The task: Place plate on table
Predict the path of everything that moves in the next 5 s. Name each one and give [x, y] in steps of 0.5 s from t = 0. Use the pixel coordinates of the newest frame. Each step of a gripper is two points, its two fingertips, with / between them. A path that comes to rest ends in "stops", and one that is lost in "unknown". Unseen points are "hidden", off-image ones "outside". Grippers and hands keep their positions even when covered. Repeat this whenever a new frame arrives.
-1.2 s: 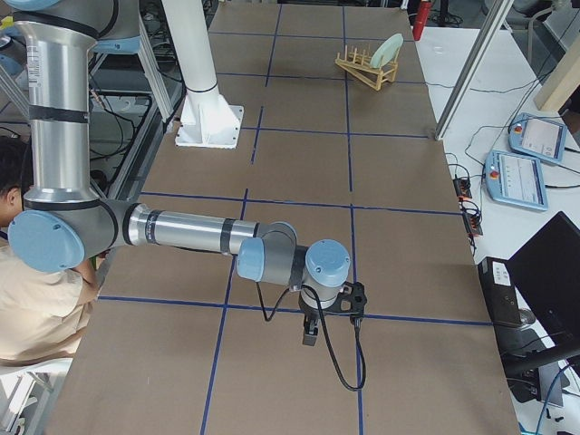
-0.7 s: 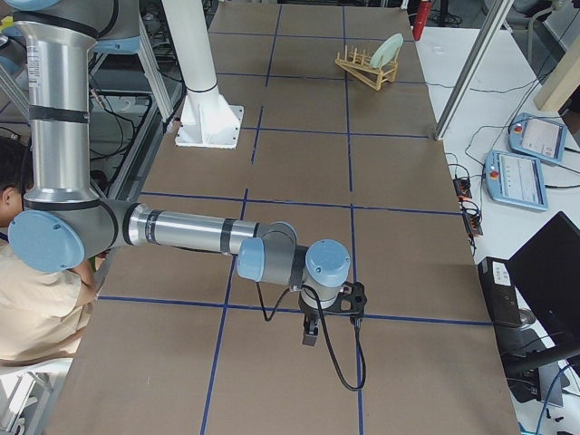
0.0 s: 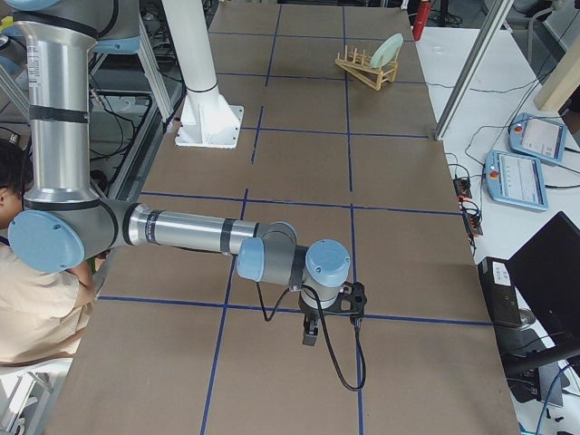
pale green plate: [387, 51] [387, 51] [387, 51] [387, 51] [387, 51] [388, 47] [391, 34] [394, 22] [376, 36] [342, 69] [321, 87]
right gripper: outside outside outside outside outside [392, 34]/[407, 26] outside outside outside [355, 65]/[358, 67] [331, 92]/[333, 94]

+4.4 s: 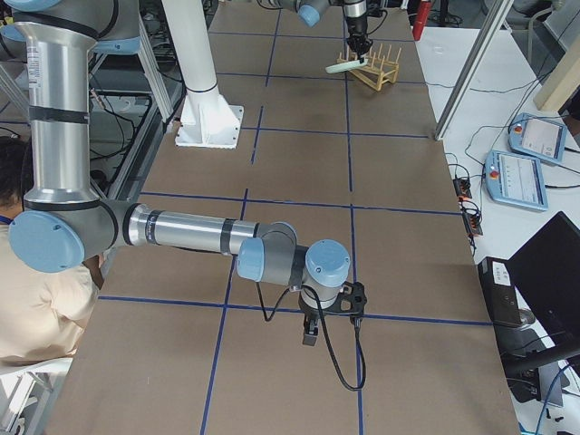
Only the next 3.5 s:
pale green plate: [346, 66] [325, 84] [304, 101] stops
right gripper: [360, 61]/[362, 63] [335, 87]/[337, 90] [312, 112]/[314, 115] [316, 102]/[321, 108] [355, 32]/[357, 36] outside outside outside

